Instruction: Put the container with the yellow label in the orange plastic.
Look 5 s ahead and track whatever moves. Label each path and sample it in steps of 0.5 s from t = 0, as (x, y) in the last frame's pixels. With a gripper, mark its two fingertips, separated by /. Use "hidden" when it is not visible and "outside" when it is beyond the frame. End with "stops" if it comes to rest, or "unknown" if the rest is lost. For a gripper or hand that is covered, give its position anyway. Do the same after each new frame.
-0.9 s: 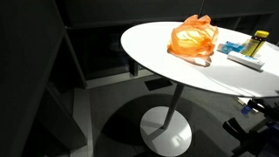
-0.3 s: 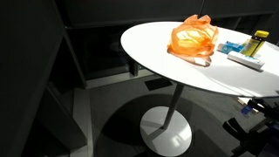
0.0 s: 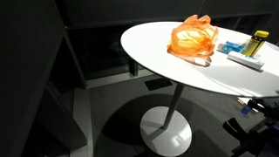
brown bottle with yellow label and cap: (254, 44) (254, 44) (254, 44) (254, 44) (254, 44) (254, 44) (254, 44) (254, 44) (254, 44) (250, 36) (240, 22)
black robot gripper: outside outside outside outside outside (260, 9)/(275, 8) (260, 19)/(276, 19) (257, 29)/(272, 30) (253, 35)/(266, 37) (250, 26)/(259, 28) (241, 11)/(249, 13)

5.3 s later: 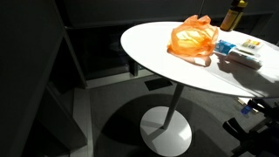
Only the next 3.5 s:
brown bottle with yellow label and cap: (233, 16) (222, 13) (221, 15) (212, 22) (206, 30) (204, 39) stops
black robot gripper: (234, 4)/(242, 6) (223, 1)/(231, 3) (222, 3)/(230, 5) (213, 9)/(221, 12) (207, 19)/(213, 21) (205, 25)/(211, 26) (209, 15)/(220, 12) (222, 5)/(233, 3)

